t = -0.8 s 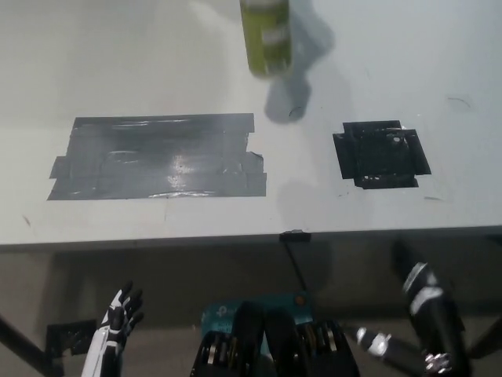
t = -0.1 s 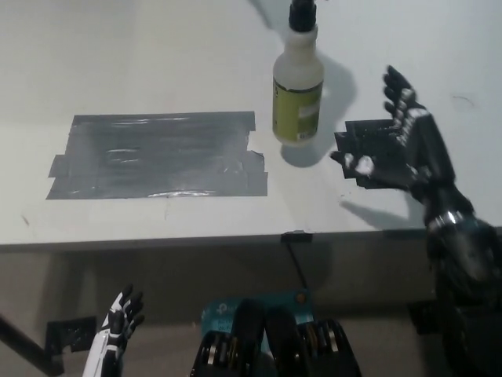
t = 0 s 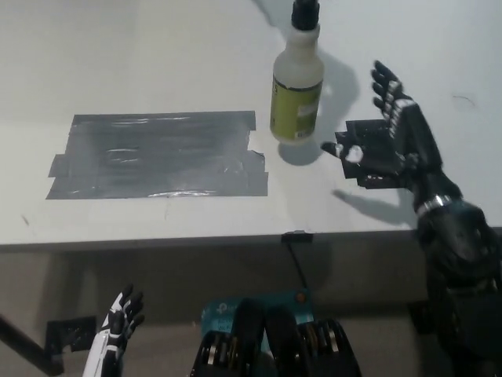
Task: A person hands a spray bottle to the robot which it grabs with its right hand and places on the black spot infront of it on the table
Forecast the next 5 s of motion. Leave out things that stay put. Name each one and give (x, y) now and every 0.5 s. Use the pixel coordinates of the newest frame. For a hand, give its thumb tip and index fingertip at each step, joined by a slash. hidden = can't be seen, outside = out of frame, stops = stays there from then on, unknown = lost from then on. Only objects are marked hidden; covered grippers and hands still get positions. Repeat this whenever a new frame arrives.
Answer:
spray bottle with green label: (299, 73) (298, 60) (288, 55) (291, 57) (292, 61) (321, 53) (377, 59) (395, 92) (386, 96) (381, 101) (379, 102)
left robot hand: (118, 311)/(130, 285) (121, 312)/(132, 286) (131, 309)/(133, 284) (134, 309)/(133, 282) (130, 308)/(133, 281) (125, 308)/(132, 281) (121, 307)/(131, 281) (121, 307)/(130, 281) (122, 306)/(131, 280) (121, 305)/(131, 278) (121, 300)/(131, 274)
right robot hand: (321, 146)/(376, 61) (275, 99)/(321, 24) (256, 92)/(304, 24) (251, 89)/(307, 30) (256, 85)/(307, 41) (286, 73)/(336, 37) (340, 80)/(390, 45) (359, 115)/(406, 85) (354, 126)/(400, 88) (355, 171)/(400, 113) (407, 171)/(444, 96)

